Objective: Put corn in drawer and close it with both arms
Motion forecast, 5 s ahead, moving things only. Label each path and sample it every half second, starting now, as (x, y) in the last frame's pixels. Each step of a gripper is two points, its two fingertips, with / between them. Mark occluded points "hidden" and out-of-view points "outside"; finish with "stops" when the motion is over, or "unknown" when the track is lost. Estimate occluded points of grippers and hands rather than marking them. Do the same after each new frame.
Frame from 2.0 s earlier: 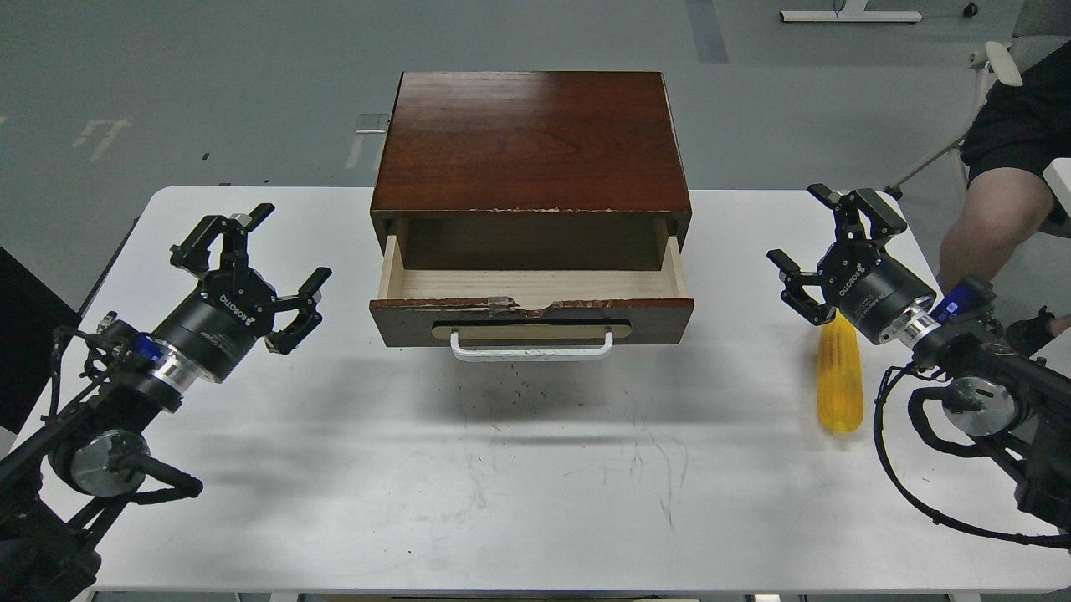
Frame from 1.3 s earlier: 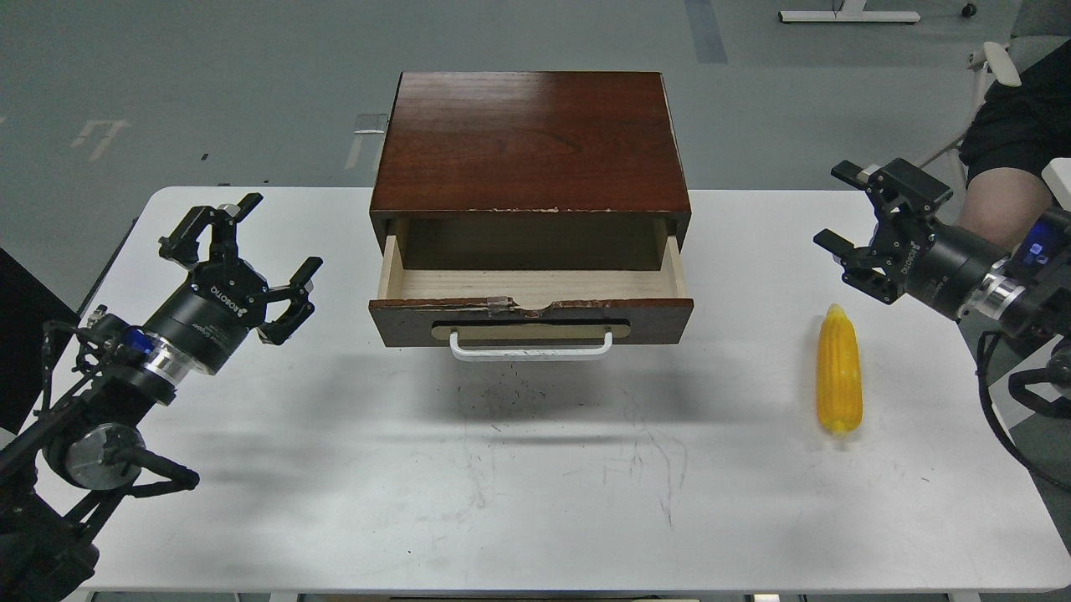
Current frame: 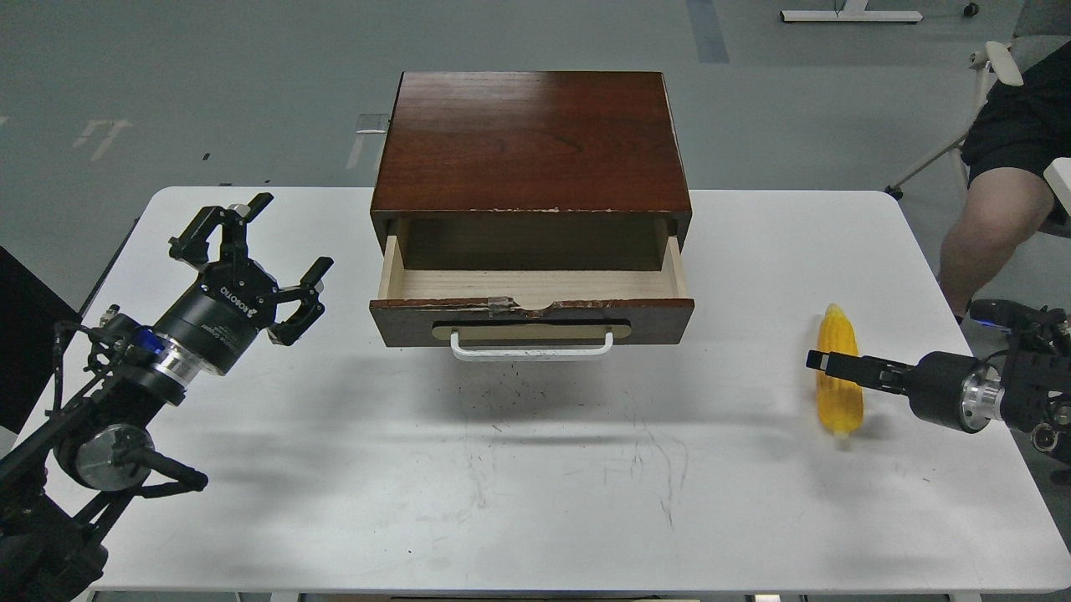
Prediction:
yellow corn cob: (840, 371) (826, 371) (815, 295) (703, 148) (600, 207) (515, 259) (525, 252) (553, 252) (557, 256) (550, 270) (542, 284)
robot's left gripper: (259, 189)/(320, 246) (256, 188)/(317, 246) (256, 188)/(317, 245) (251, 184)/(312, 242) (248, 182)/(309, 240) (246, 179)/(307, 238) (244, 177)/(306, 236) (241, 176)/(303, 235) (235, 171)/(297, 231) (176, 136)/(254, 194) (356, 107)/(381, 156)
robot's right gripper: (811, 360)/(855, 370) (819, 375)/(819, 375) (811, 301)/(811, 301) (702, 160)/(702, 160) (554, 231)/(554, 231) (543, 269)/(543, 269) (547, 283)/(556, 231) (544, 276)/(565, 206) (583, 80)/(634, 76) (834, 66)/(808, 135) (841, 151)/(806, 214)

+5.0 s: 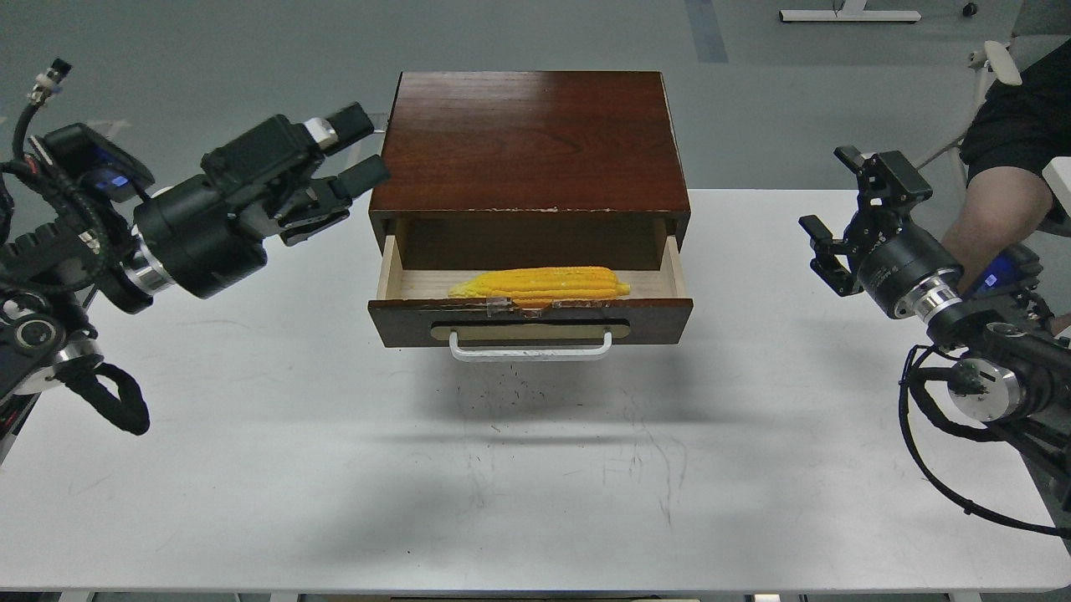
yellow corn cob: (542, 284) (542, 283) (542, 283) (542, 283) (542, 281) (541, 278) (541, 278) (539, 275) (537, 258) stops
wooden drawer with white handle: (532, 291) (532, 291) (532, 291) (532, 291) (531, 290) (529, 284) (529, 284) (527, 281) (527, 266) stops
robot's left gripper: (363, 110)/(386, 157) (555, 316)/(532, 287) (561, 405)/(561, 405) (537, 387)/(537, 387) (517, 367)/(517, 367) (513, 365)/(513, 365) (514, 367)/(514, 367) (510, 358)/(510, 358) (495, 332)/(495, 332) stops
robot's right gripper: (839, 152)/(805, 215) (831, 162)/(798, 225) (831, 174)/(800, 236) (830, 184)/(799, 245) (829, 197)/(799, 258) (828, 202)/(798, 263) stops

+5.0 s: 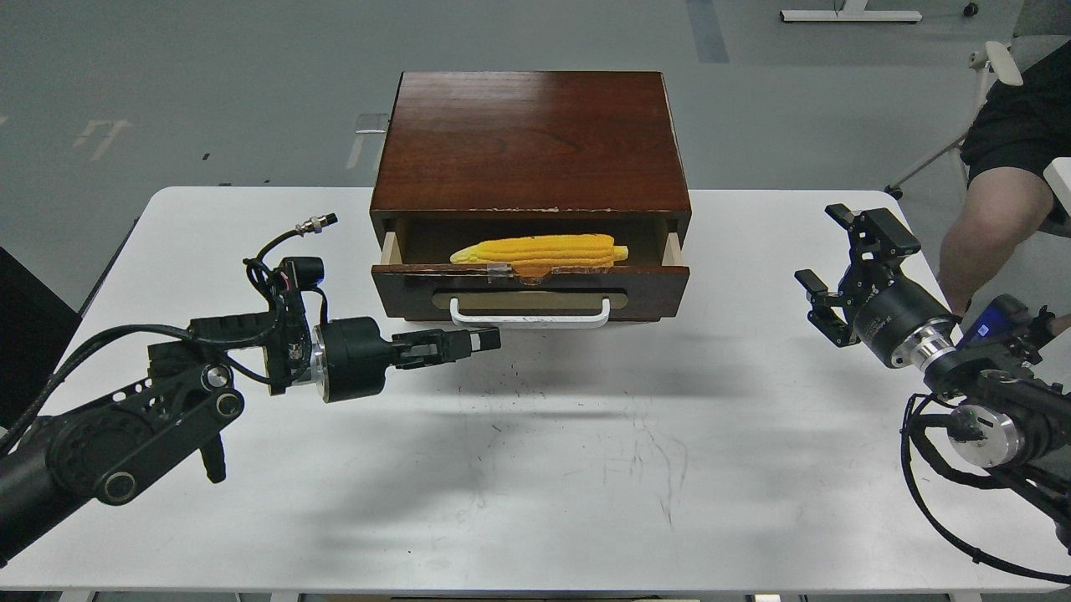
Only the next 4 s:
wooden drawer with white handle: (530, 263) (526, 254) (529, 238) (530, 223) stops
robot's left gripper: (502, 331)/(502, 331) (495, 313)/(495, 313) (486, 300)/(486, 300) (489, 278)/(489, 278) (481, 259)/(481, 259) (481, 247)/(481, 247) (488, 283)/(488, 283) (429, 219)/(430, 264) (239, 198)/(291, 258)
robot's right gripper: (832, 208)/(802, 269) (832, 209)/(802, 269) (834, 209)/(803, 269) (835, 209)/(804, 270) (836, 212)/(806, 272) (840, 213)/(810, 273) (839, 215)/(809, 274) (833, 215)/(803, 274) (800, 218)/(769, 277)

